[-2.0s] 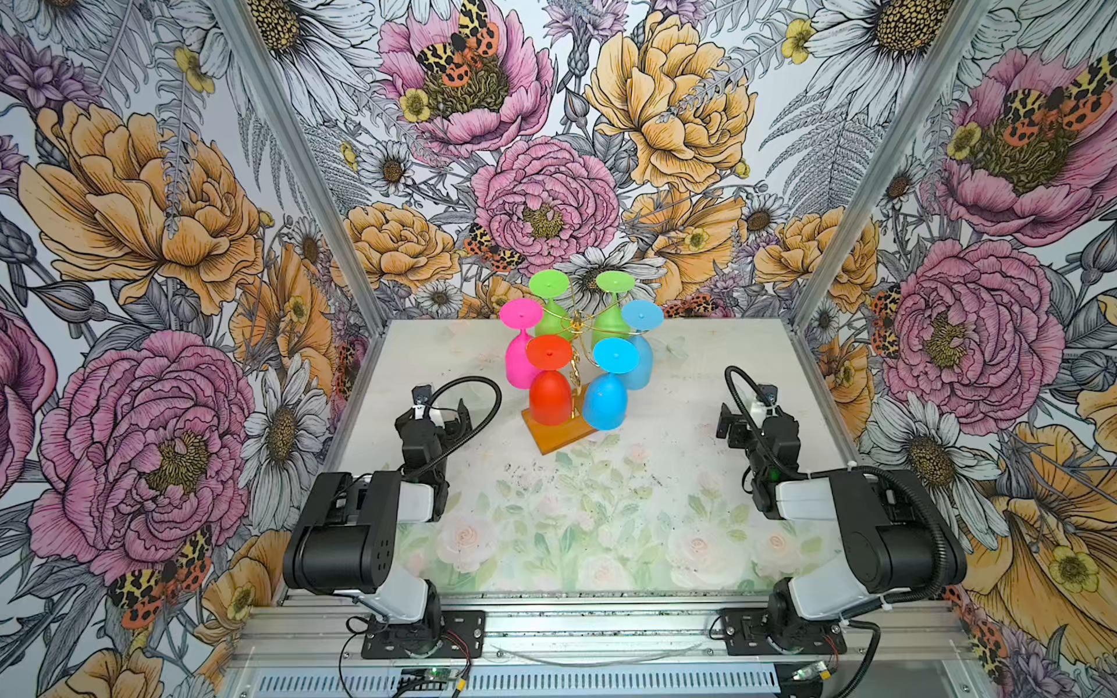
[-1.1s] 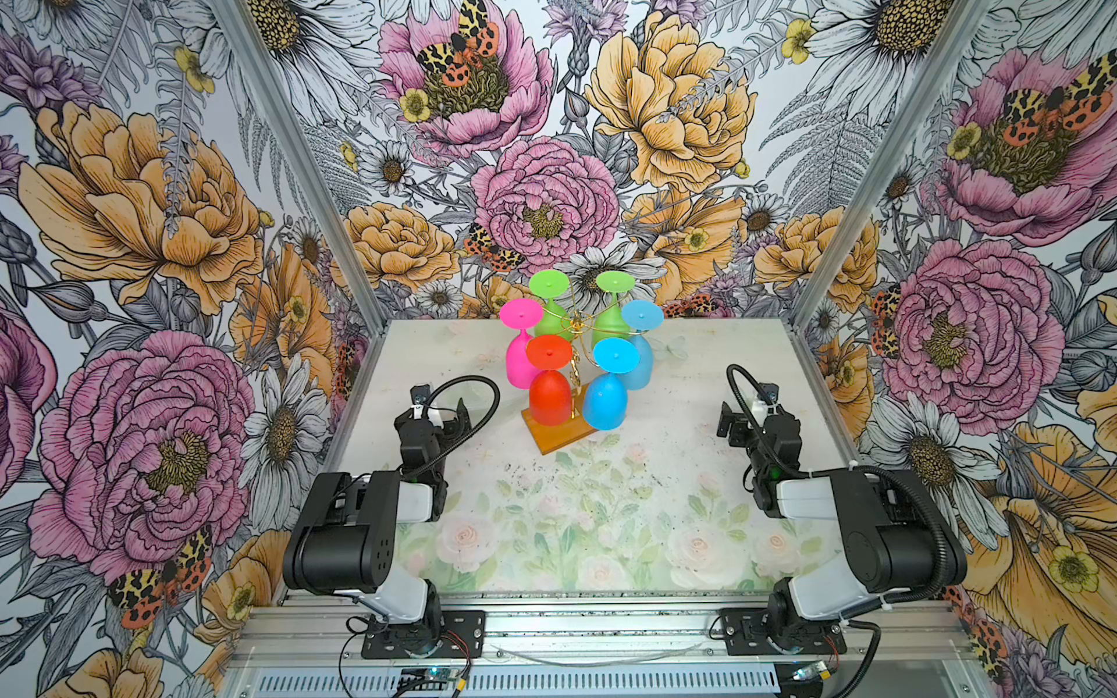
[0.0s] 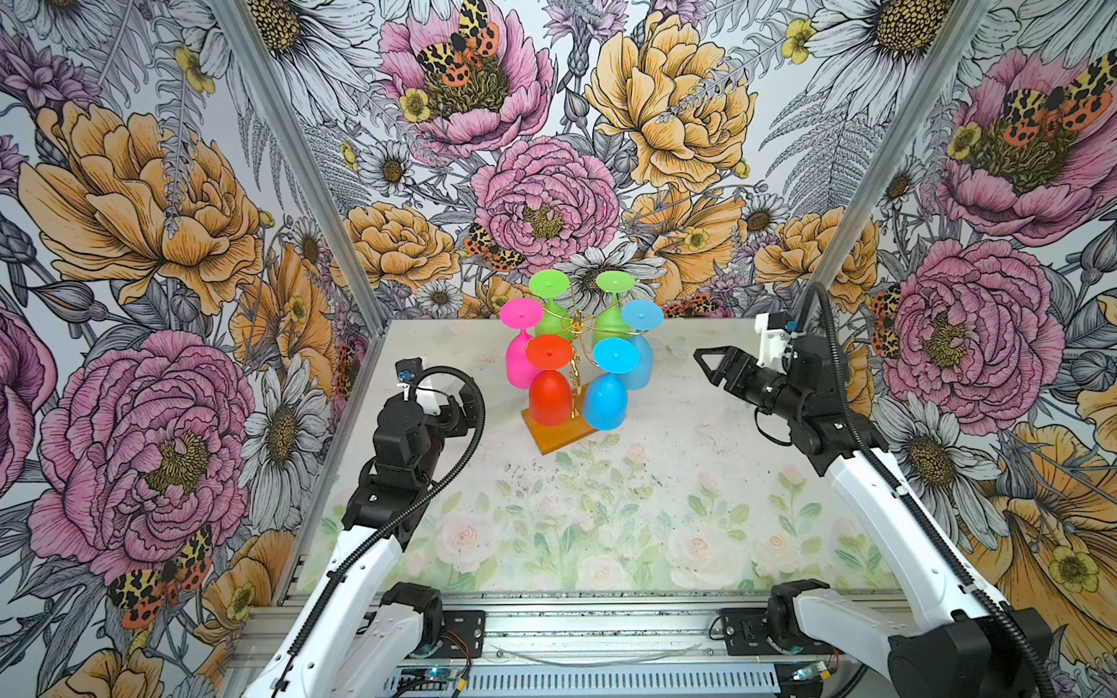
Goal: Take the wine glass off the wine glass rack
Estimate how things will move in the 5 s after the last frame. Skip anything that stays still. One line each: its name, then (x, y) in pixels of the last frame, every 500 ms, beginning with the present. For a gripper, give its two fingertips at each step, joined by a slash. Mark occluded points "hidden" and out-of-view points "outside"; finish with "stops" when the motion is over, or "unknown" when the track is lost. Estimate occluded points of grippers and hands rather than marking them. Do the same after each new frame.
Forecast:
blue wine glass: (609, 386) (609, 386) (609, 386) (610, 382) (611, 378) (607, 377) (600, 370) (604, 359) (611, 352) (626, 356) (641, 388)
robot's left gripper: (421, 386)/(471, 381) (437, 395)/(487, 396) (452, 395)/(501, 403) (457, 404)/(504, 415) (458, 405)/(505, 417) (458, 405)/(505, 417) (458, 406)/(505, 417) (459, 407)/(506, 419) (460, 408)/(507, 421) (461, 404)/(507, 415) (481, 413)/(521, 419)
robot's right gripper: (697, 353)/(718, 365) (647, 348)/(659, 358) (630, 349)/(639, 357) (624, 347)/(627, 351) (622, 345)/(622, 346) (615, 345)/(616, 346) (609, 337)/(609, 337) (615, 328)/(615, 329) (621, 322)/(622, 323) (641, 328)/(642, 329) (657, 356)/(657, 357)

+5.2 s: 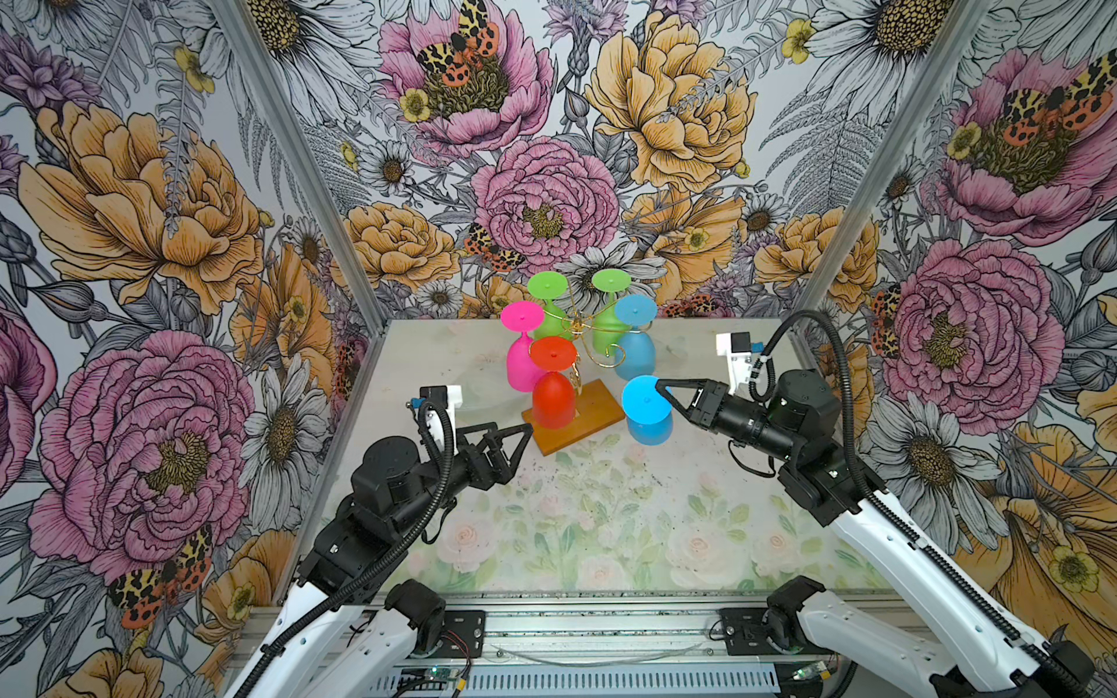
blue wine glass: (648, 408) (638, 442) (629, 450) (621, 441) (614, 435) (610, 440) (615, 447) (626, 452) (637, 458) stops
robot's left gripper: (498, 426)/(532, 428) (576, 447)/(597, 449) (594, 434)/(606, 435) (601, 439)/(610, 440) (607, 444)/(609, 444) (609, 446)/(609, 446) (621, 481)/(621, 481) (652, 538)/(652, 540) (631, 520)/(631, 522) (603, 511)/(602, 512) (606, 496)/(606, 497)
robot's right gripper: (657, 384)/(657, 384) (643, 422)/(644, 422) (632, 434)/(632, 434) (626, 422)/(626, 421) (620, 418)/(620, 417) (621, 420)/(630, 415) (663, 408)/(683, 413) (652, 429)/(676, 440) (668, 410)/(687, 424) (662, 412)/(677, 424) (657, 428)/(667, 434)

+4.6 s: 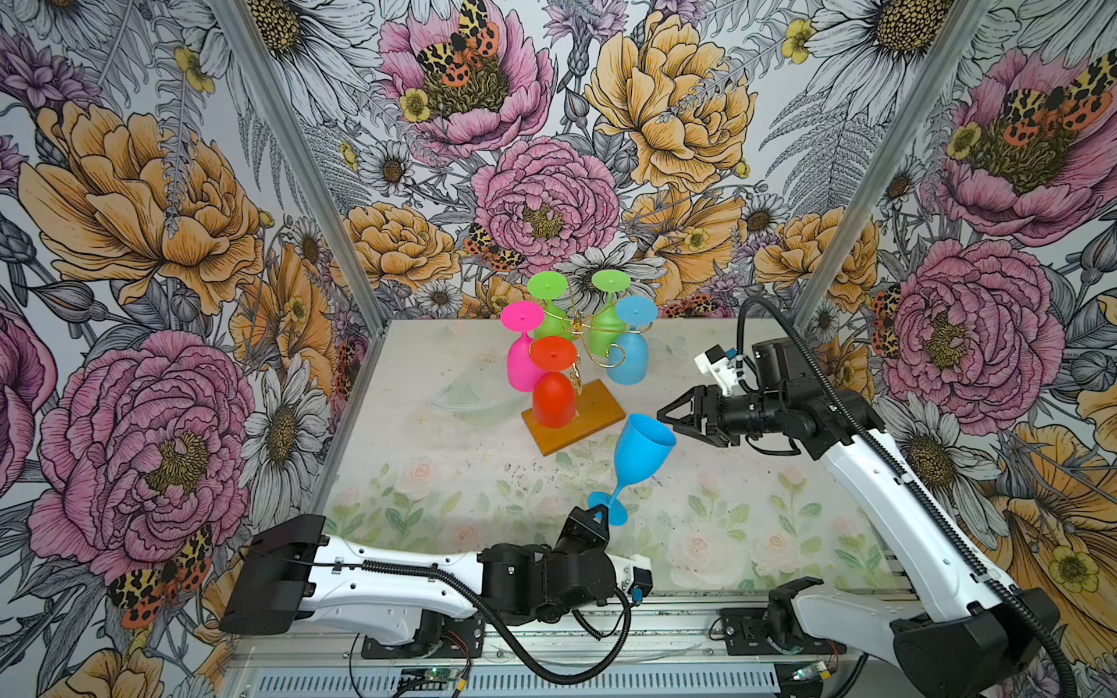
blue wine glass: (635, 461) (640, 452) (648, 442) (662, 429) (683, 398) (684, 363) (658, 357) (646, 359) stops
robot's left gripper: (605, 508)/(604, 509) (605, 496)/(605, 497) (605, 493)/(603, 496) (600, 470)/(600, 505) (571, 443)/(608, 482) (551, 439)/(598, 470) (549, 437)/(600, 470) (554, 435)/(605, 468) (555, 436)/(606, 470) (508, 419)/(561, 434) (507, 422)/(555, 430)
robot's right gripper: (658, 416)/(673, 427) (659, 431)/(669, 436) (672, 442)/(673, 442) (690, 415)/(691, 415) (715, 388)/(716, 388) (707, 350)/(708, 350) (679, 345)/(680, 345) (665, 346)/(666, 346) (660, 338)/(670, 338) (665, 318)/(694, 320) (678, 315)/(705, 323)

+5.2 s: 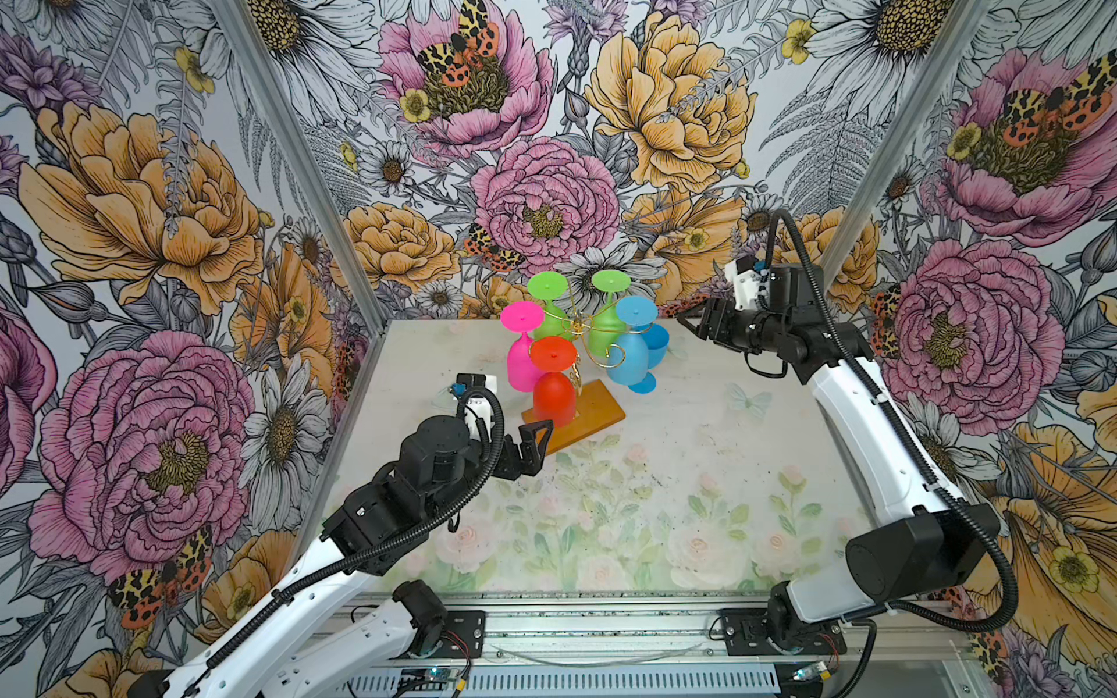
light blue wine glass: (630, 342) (630, 342) (630, 342) (630, 342) (633, 338) (639, 333) (642, 334) (645, 340) (632, 343) (627, 332) (636, 320)
robot's right gripper: (678, 316)/(699, 325) (668, 305)/(678, 313) (651, 313)/(661, 321) (647, 304)/(654, 310) (646, 302)/(650, 305) (647, 298)/(647, 299) (651, 299)/(651, 300) (656, 305)/(656, 306) (643, 307)/(644, 307) (637, 297)/(637, 297) (653, 284)/(653, 285)

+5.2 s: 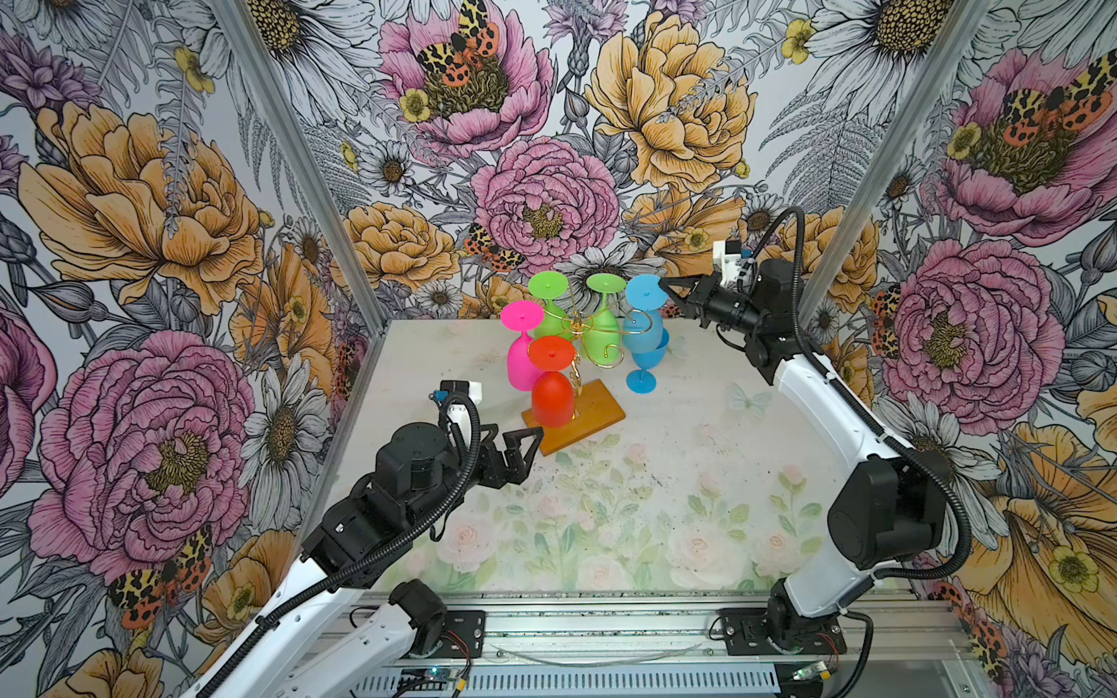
light blue wine glass: (644, 316) (682, 333) (660, 392) (643, 435) (638, 436) (637, 444) (640, 475) (648, 481) (649, 462) (650, 452) (648, 446)
robot's left gripper: (499, 427)/(541, 431) (511, 423)/(550, 426) (580, 426)/(607, 433) (621, 432)/(635, 435) (625, 433)/(630, 434) (629, 437)/(630, 437) (640, 497)/(641, 497) (644, 538)/(644, 540) (619, 516)/(619, 517) (616, 496)/(615, 497) (608, 490)/(608, 491)
robot's right gripper: (662, 281)/(662, 281) (700, 302)/(701, 302) (680, 386)/(680, 386) (655, 417)/(655, 417) (649, 414)/(649, 414) (646, 412)/(650, 409) (683, 410)/(701, 417) (681, 408)/(704, 419) (674, 419)/(693, 428) (670, 433)/(681, 437) (675, 437)/(677, 438)

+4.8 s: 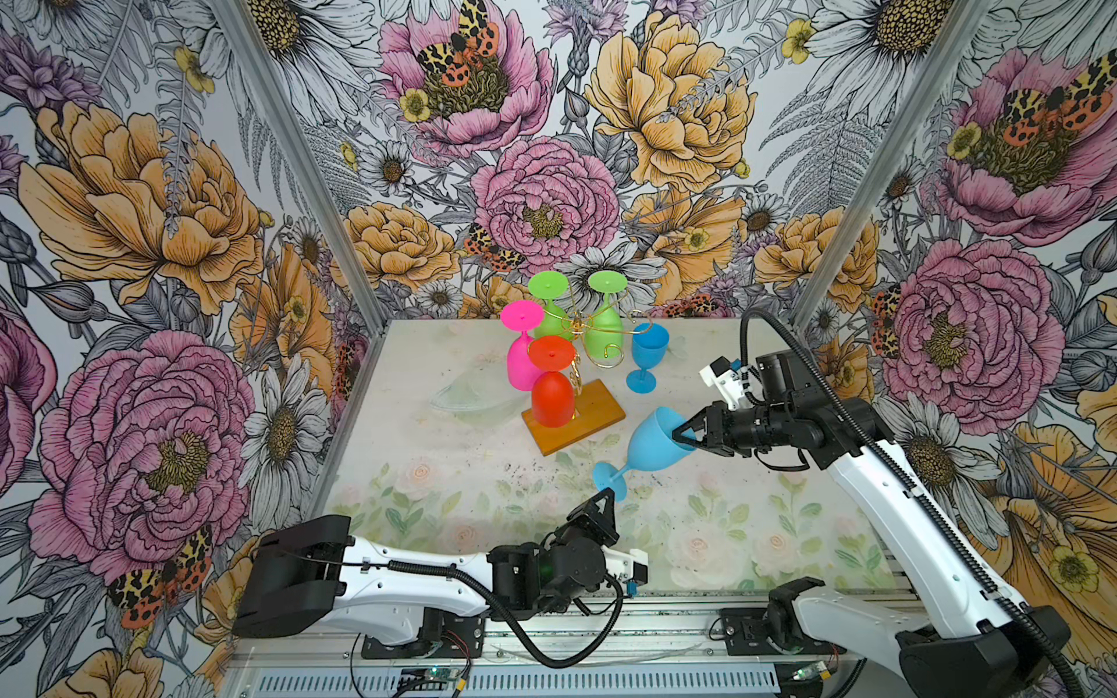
light blue wine glass: (649, 447) (648, 445) (675, 407) (693, 373) (696, 355) (692, 354) stops
robot's left gripper: (611, 491)/(610, 491) (614, 486)/(603, 495) (621, 478)/(627, 519) (531, 445)/(577, 482) (504, 445)/(554, 471) (511, 438)/(562, 465) stops
robot's right gripper: (673, 436)/(678, 438) (676, 439)/(678, 439) (703, 400)/(704, 400) (718, 366)/(719, 366) (723, 345)/(724, 345) (716, 343)/(717, 343) (706, 344)/(707, 344) (705, 342)/(706, 342) (705, 343)/(706, 343) (701, 342)/(710, 342) (694, 327)/(719, 329)

